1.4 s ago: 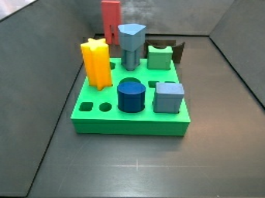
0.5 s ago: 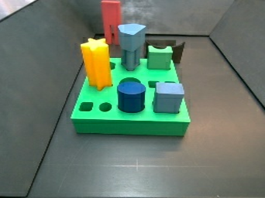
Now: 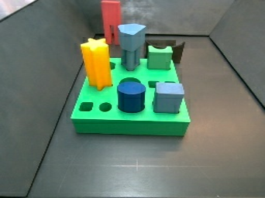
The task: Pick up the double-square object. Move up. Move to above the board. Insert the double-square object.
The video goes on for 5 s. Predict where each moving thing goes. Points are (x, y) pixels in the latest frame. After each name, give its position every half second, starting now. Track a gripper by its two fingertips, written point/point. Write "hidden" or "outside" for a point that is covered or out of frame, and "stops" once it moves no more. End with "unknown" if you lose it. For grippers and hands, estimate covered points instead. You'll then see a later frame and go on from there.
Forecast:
red double-square peg: (112, 22) (112, 22) (112, 22) (112, 22) (112, 22) (112, 22) (112, 22) (113, 21) (112, 21) (113, 16) (112, 7)
gripper: outside (123, 1)/outside (122, 1)/outside (122, 6)/(100, 5) (122, 14)/(101, 12) (123, 14)/(101, 13) (124, 14)/(102, 13) (118, 13)/(108, 12) (118, 13)/(108, 12) (118, 6)/(108, 5) outside

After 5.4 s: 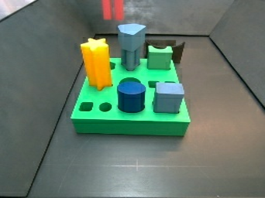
red double-square peg: (113, 3) (113, 1) (112, 1) (113, 2) (118, 3) (127, 4) (142, 7) (160, 18) (170, 37) (169, 50) (169, 51)
gripper: outside outside outside outside outside outside outside outside (184, 25)/(164, 25) (180, 39)/(161, 39) (180, 40)/(161, 40)

